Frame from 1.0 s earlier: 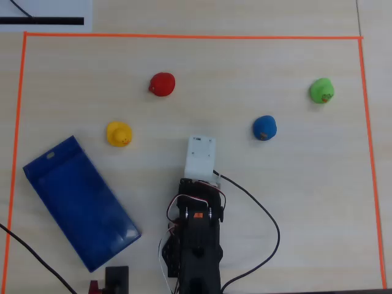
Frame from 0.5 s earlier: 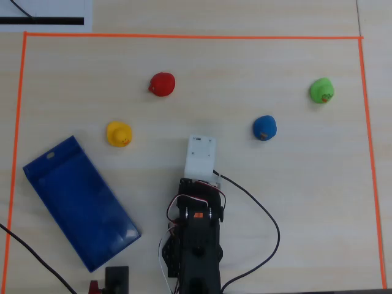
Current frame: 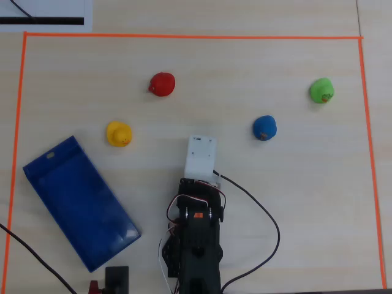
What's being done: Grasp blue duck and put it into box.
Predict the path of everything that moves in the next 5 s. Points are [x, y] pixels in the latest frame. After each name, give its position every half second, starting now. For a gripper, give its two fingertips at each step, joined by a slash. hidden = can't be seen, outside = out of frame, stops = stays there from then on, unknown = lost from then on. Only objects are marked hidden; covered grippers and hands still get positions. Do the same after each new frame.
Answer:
blue duck: [265, 128] [265, 128] [265, 128] [265, 127] [218, 148] [138, 184] [108, 216] [112, 231] [108, 242] stops
black robot gripper: [196, 184]/[201, 184] [210, 119]/[241, 135] [228, 120]/[255, 135] [247, 120]/[268, 135] [207, 143]/[227, 155] [128, 179]/[149, 190] [98, 214]/[119, 220] [99, 232]/[123, 232] [142, 173]/[164, 174] [189, 166]/[197, 168] [199, 178]/[204, 180]

